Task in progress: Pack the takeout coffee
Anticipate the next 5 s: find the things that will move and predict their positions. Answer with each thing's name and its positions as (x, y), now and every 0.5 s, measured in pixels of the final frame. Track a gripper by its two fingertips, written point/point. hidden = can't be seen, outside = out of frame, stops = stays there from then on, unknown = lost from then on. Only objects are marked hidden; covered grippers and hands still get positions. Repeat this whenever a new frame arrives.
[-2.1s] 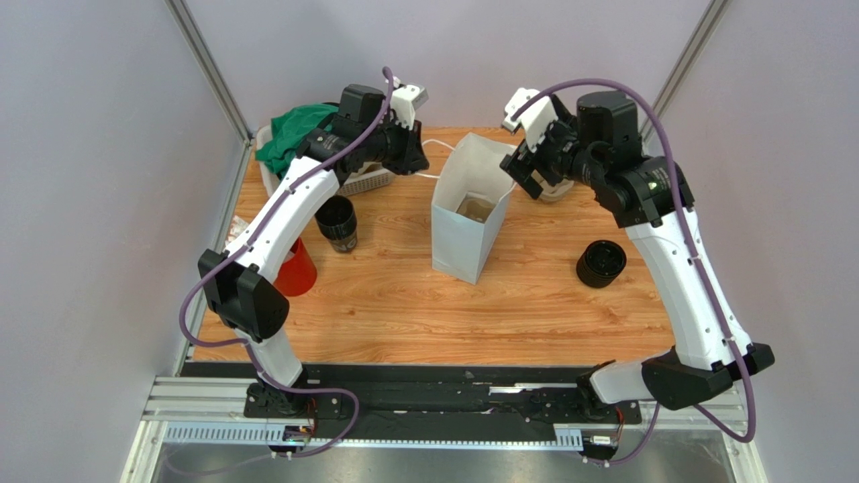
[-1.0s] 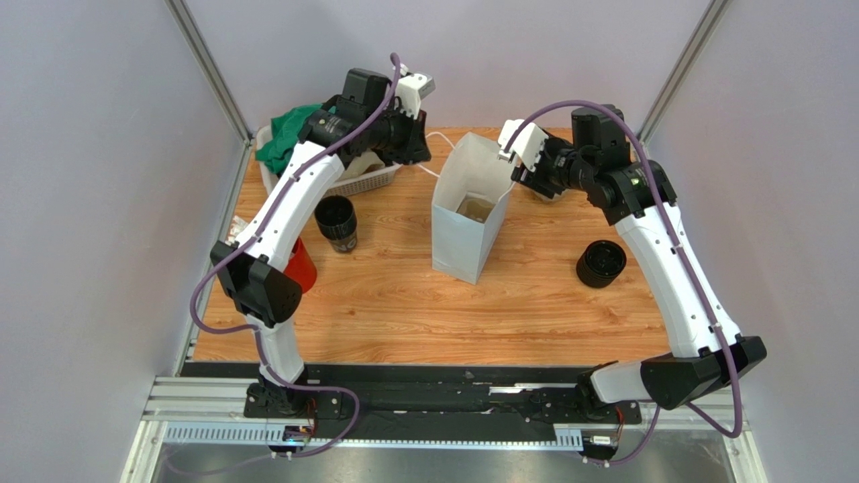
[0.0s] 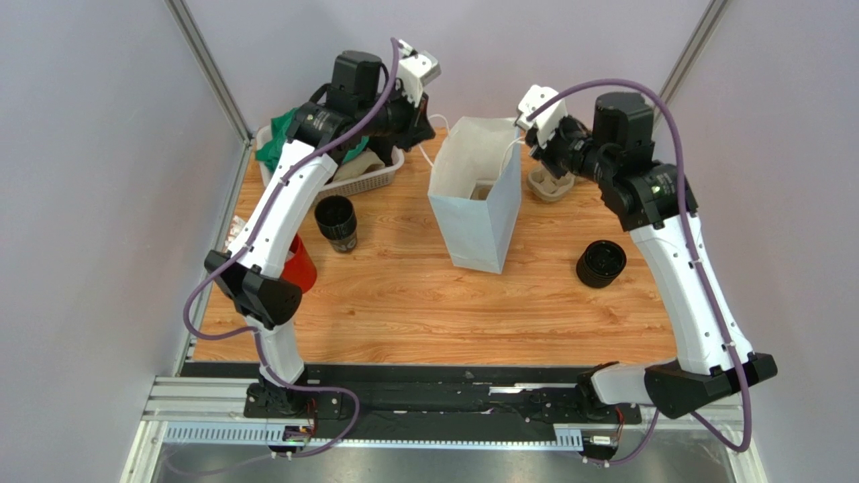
white paper bag: (475, 195) (457, 188) (446, 206) (451, 222) (448, 204) (450, 200) (459, 196) (454, 176) (454, 166) (451, 157) (452, 154)
brown cardboard cup carrier: (479, 208) (454, 199) (440, 202) (445, 211) (443, 204) (447, 212) hidden hidden hidden hidden hidden
robot's left gripper: (435, 134)/(435, 134) (439, 133)/(439, 133) (445, 145)/(445, 145) (449, 177)/(449, 177) (442, 153)/(442, 153) (449, 117)/(449, 117) (452, 109)/(452, 109) (450, 95)/(450, 95) (447, 83)/(447, 83) (432, 67)/(456, 87) (399, 52)/(433, 78)
robot's right gripper: (529, 141)/(529, 141) (523, 163)/(523, 163) (505, 244)/(505, 244) (501, 290)/(501, 290) (499, 241)/(499, 241) (491, 192)/(491, 191) (482, 179)/(482, 179) (478, 174)/(487, 165) (481, 170)/(491, 160) (484, 169)/(504, 152) (524, 153)/(561, 130)

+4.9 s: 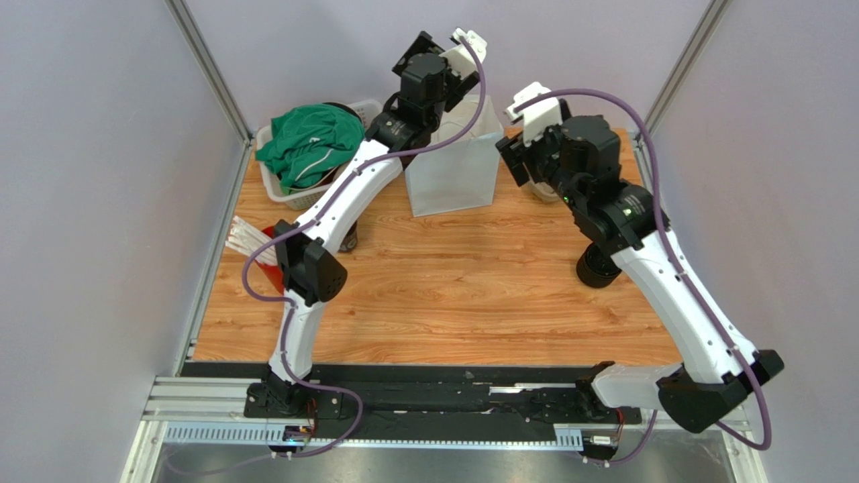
robot's left gripper: (414, 52)/(447, 76) (325, 126)/(360, 156) (345, 191)/(367, 220) (350, 204)/(360, 215) (347, 210)/(357, 219) (347, 214)/(353, 219) (346, 214)/(353, 219) (347, 214)/(355, 220) (346, 213)/(353, 219) stops
robot's right gripper: (512, 151)/(545, 129) (536, 207)/(572, 180) (516, 257)/(547, 224) (514, 253)/(545, 220) stops

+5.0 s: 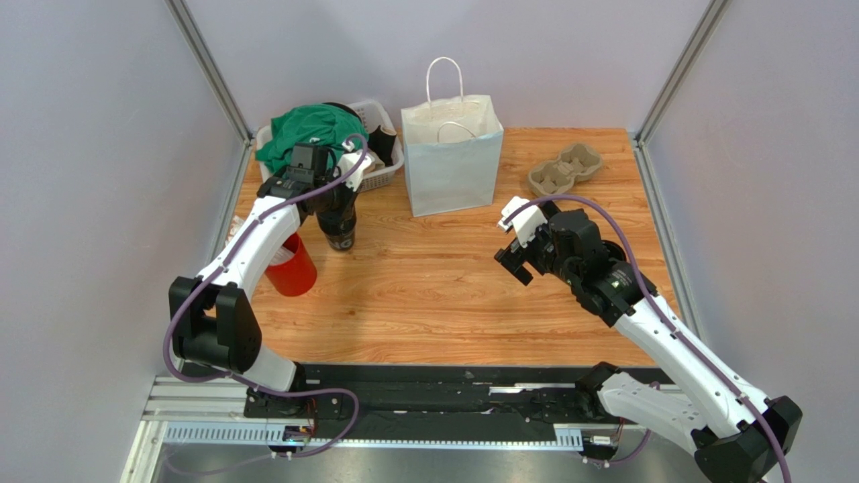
dark translucent coffee cup: (337, 220) (336, 219) (341, 221) (343, 222) (344, 222) (345, 221) (347, 217) (350, 211) (354, 207) (391, 219) (426, 233)
robot's left gripper: (348, 214)/(350, 215) (348, 214)/(348, 214) (342, 202)/(342, 202) (342, 201)/(342, 201) (348, 204)/(348, 204) (350, 204)/(350, 204) (348, 196)/(348, 196) (343, 189)/(343, 189) (344, 184)/(344, 184) (388, 197)/(388, 197) (433, 222)/(433, 222)
robot's right gripper: (511, 257)/(540, 224) (511, 257)/(540, 224) (511, 258)/(540, 224) (511, 258)/(540, 224) (511, 258)/(540, 224) (511, 258)/(540, 224) (511, 258)/(540, 224) (511, 258)/(540, 224) (511, 257)/(541, 224) (521, 241)/(556, 211) (546, 228)/(586, 206)

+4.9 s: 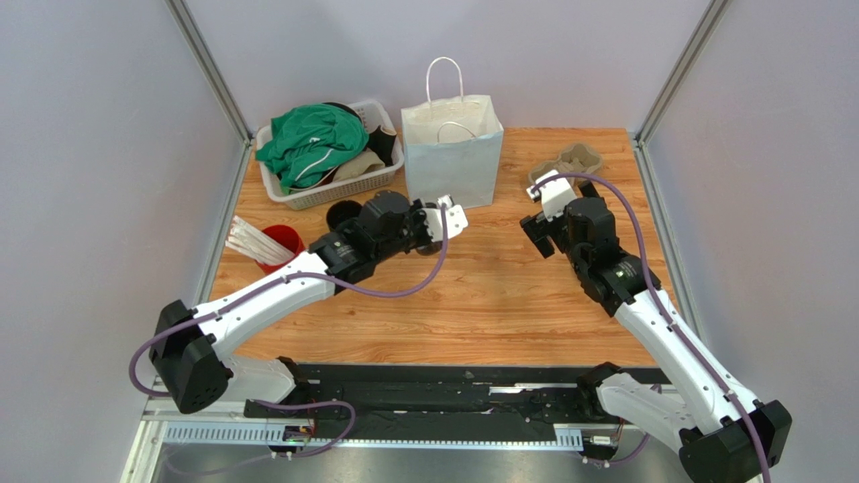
dark translucent coffee cup: (424, 232) (443, 235) (451, 237) (459, 248) (458, 251) (458, 251) (458, 251) (458, 251) (458, 251) (459, 248) (456, 238)
robot's left gripper: (428, 216)/(428, 216) (453, 228)/(453, 228) (461, 231)/(461, 231) (471, 249)/(471, 249) (464, 229)/(465, 231) (442, 222)/(452, 241) (445, 248)/(453, 261) (442, 236)/(451, 250) (437, 237)/(447, 250) (441, 246)/(447, 254) (448, 241)/(448, 241)

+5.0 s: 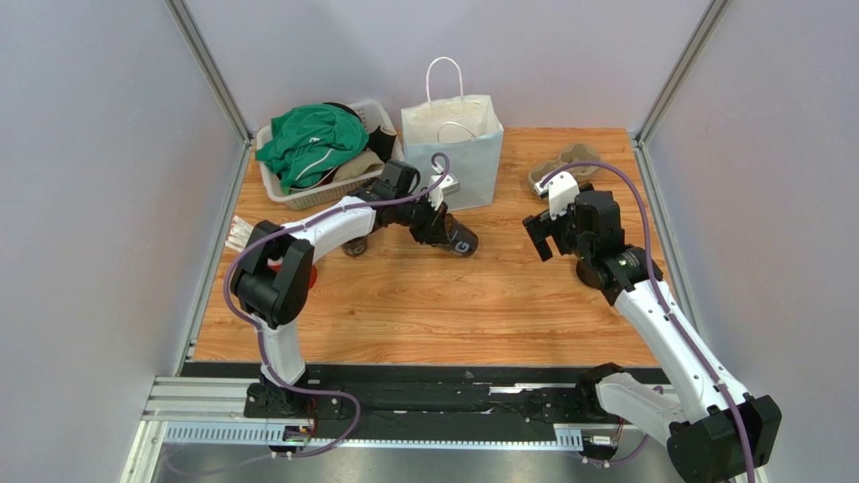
dark translucent coffee cup: (456, 237) (455, 250) (440, 257) (435, 264) stops
robot's left gripper: (448, 241)/(449, 242) (448, 254)/(448, 255) (434, 270)/(435, 271) (433, 274)/(433, 278) (435, 269)/(436, 285) (398, 213)/(413, 249) (378, 219)/(397, 254) stops
robot's right gripper: (540, 235)/(578, 214) (540, 235)/(578, 214) (542, 234)/(580, 213) (542, 234)/(581, 213) (543, 233)/(582, 212) (576, 235)/(618, 217) (580, 266)/(611, 250) (583, 270)/(598, 262) (587, 266)/(593, 263) (589, 264)/(592, 263) (588, 244)/(591, 243)

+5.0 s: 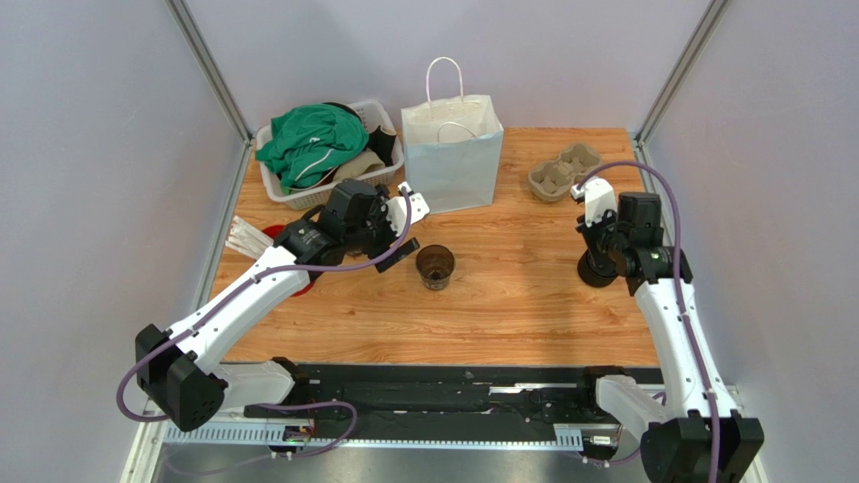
black cup lid: (603, 248) (533, 226) (500, 224) (499, 236) (495, 240) (492, 240) (490, 243) (491, 244) (482, 229) (456, 239) (447, 255)
robot's left gripper: (382, 217)/(401, 252) (370, 180)/(383, 219) (403, 198)/(390, 225) (486, 203)/(463, 227) (500, 211)/(481, 245) (494, 232)/(473, 265) (496, 245)/(483, 263) (491, 255)/(487, 261) (472, 233)/(470, 241) (440, 226)/(441, 234) (439, 250)/(441, 254)
robot's right gripper: (588, 244)/(591, 243) (527, 232)/(528, 229) (497, 234)/(498, 232) (488, 245)/(489, 243) (493, 252)/(494, 250) (494, 256)/(494, 254) (491, 262)/(491, 261) (492, 264)/(493, 261) (544, 224)/(565, 201) (548, 262)/(576, 224) (524, 285)/(537, 241)

